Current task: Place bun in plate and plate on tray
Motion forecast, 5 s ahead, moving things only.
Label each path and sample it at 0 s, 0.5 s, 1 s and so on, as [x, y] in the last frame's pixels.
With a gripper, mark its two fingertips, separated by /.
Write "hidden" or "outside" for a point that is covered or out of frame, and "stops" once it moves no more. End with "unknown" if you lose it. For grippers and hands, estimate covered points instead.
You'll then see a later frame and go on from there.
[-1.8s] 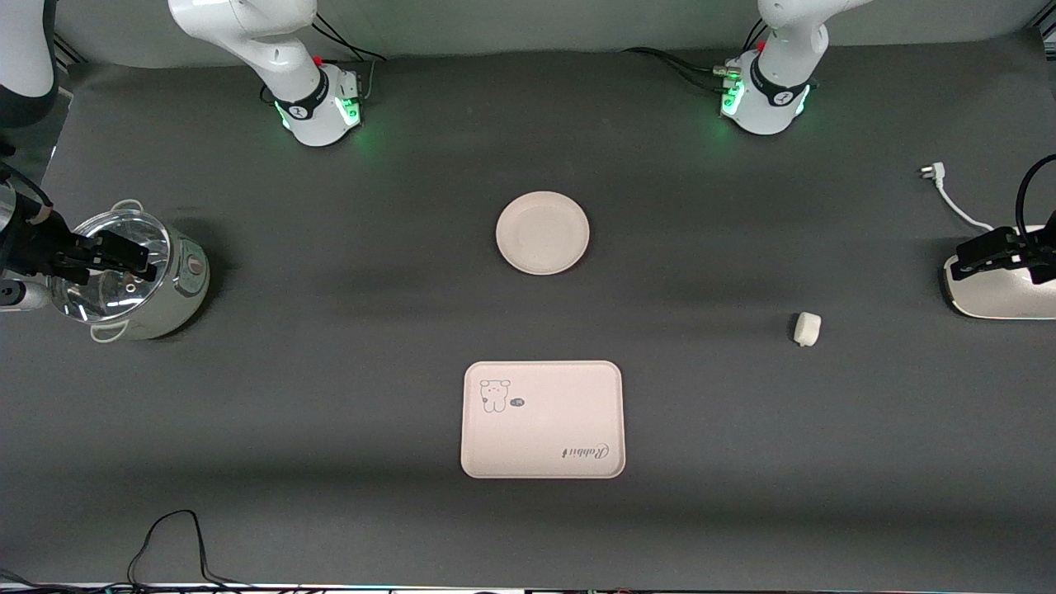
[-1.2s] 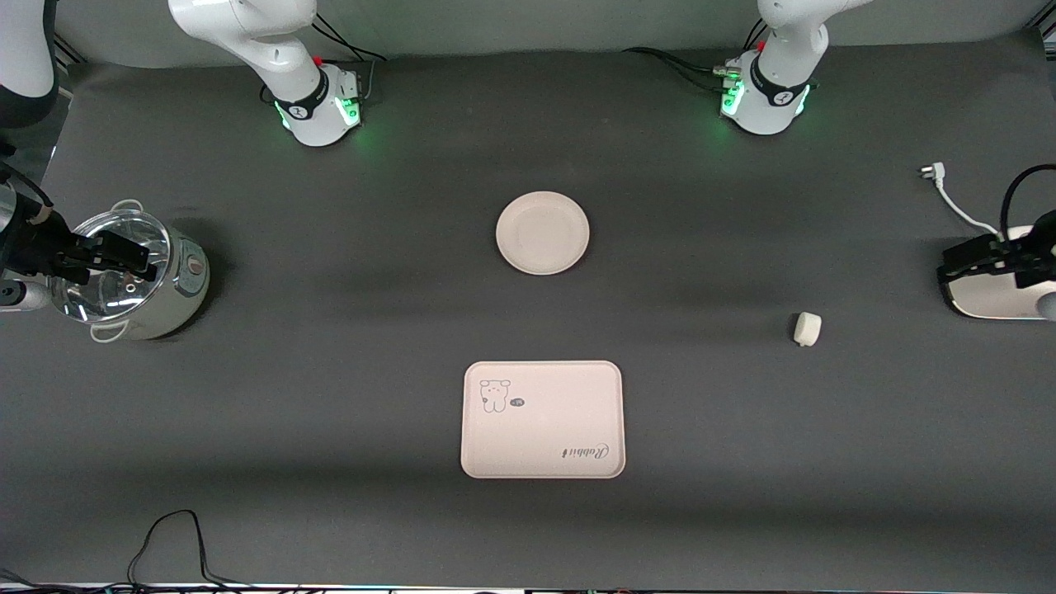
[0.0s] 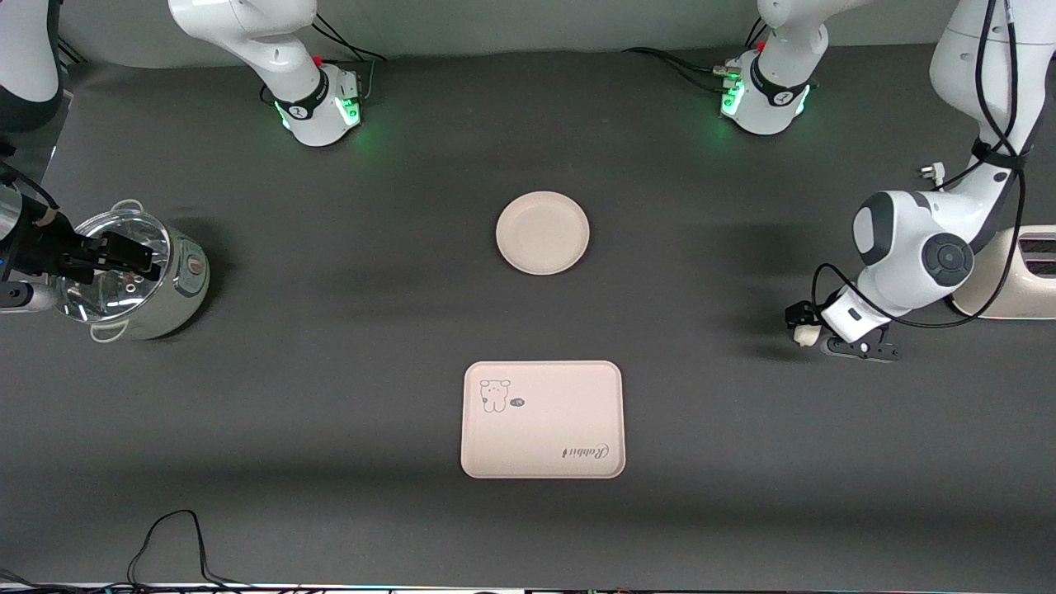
robot's left gripper: [791, 326]/[834, 332] [796, 329]/[820, 332] [796, 319]/[802, 320] [679, 252]/[683, 253] [560, 215]/[564, 215] [542, 236]/[546, 235] [543, 235]/[546, 234] [533, 243]/[563, 234] stops

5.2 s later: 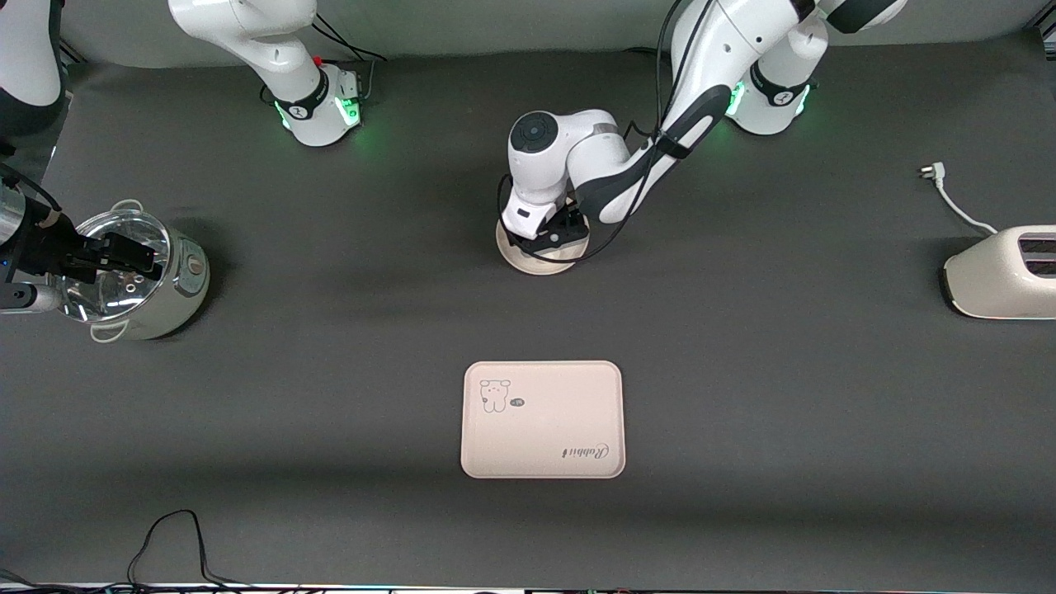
robot's left gripper: [524, 246]/[565, 234] [554, 297]/[601, 288] [703, 331]/[764, 330] [852, 297]/[921, 298] [873, 282]/[942, 280] [904, 271]/[976, 270] [901, 242]/[970, 238] [891, 232]/[957, 228] stops
robot's right gripper: [97, 277]/[157, 274] [115, 275]/[175, 273] [212, 247]/[269, 245] [410, 173]/[465, 171] [468, 172]/[519, 165] [466, 217]/[509, 208] [475, 236]/[513, 230] [481, 233]/[515, 229] [498, 234]/[504, 233] [502, 231]/[504, 231] [498, 211]/[500, 211]

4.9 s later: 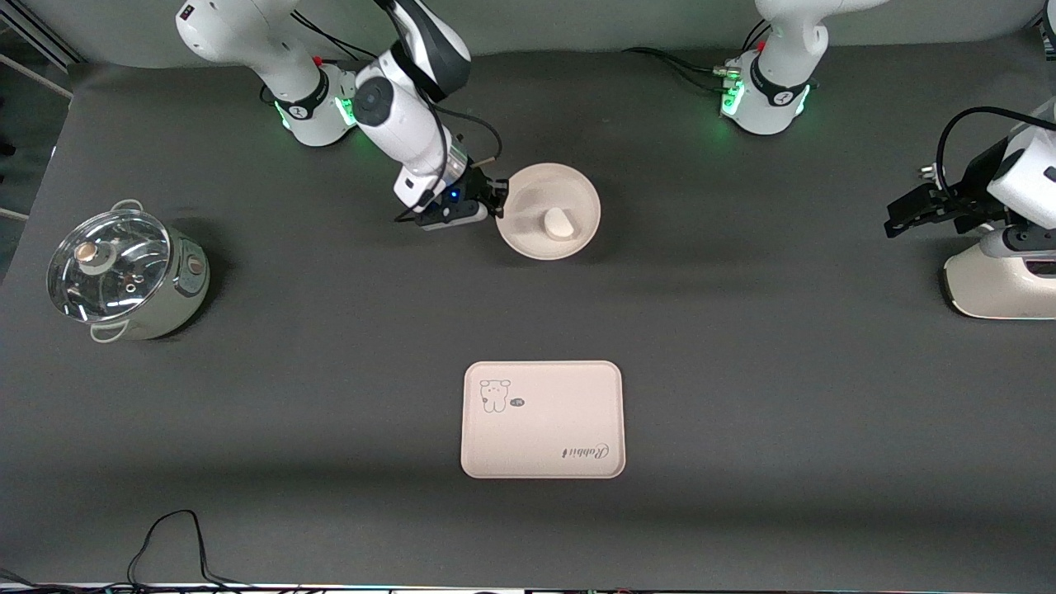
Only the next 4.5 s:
small white bun: [558, 223] [556, 245] [558, 352] [558, 390] [558, 427] stops
round beige plate: [548, 211] [545, 233] [546, 338] [547, 376] [548, 414] stops
robot's left gripper: [890, 232]/[955, 228] [891, 232]/[956, 229] [891, 233]/[956, 229] [887, 234]/[953, 231] [889, 235]/[954, 232] [899, 248]/[966, 245] [906, 249]/[973, 246] [906, 259]/[972, 256] stops
robot's right gripper: [499, 216]/[500, 215] [491, 242]/[493, 242] [492, 351]/[494, 351] [507, 408]/[509, 407] [498, 413]/[500, 413] [492, 417]/[517, 417] [367, 368]/[419, 366] [147, 256]/[209, 250] [90, 261]/[154, 258] [86, 262]/[149, 260]

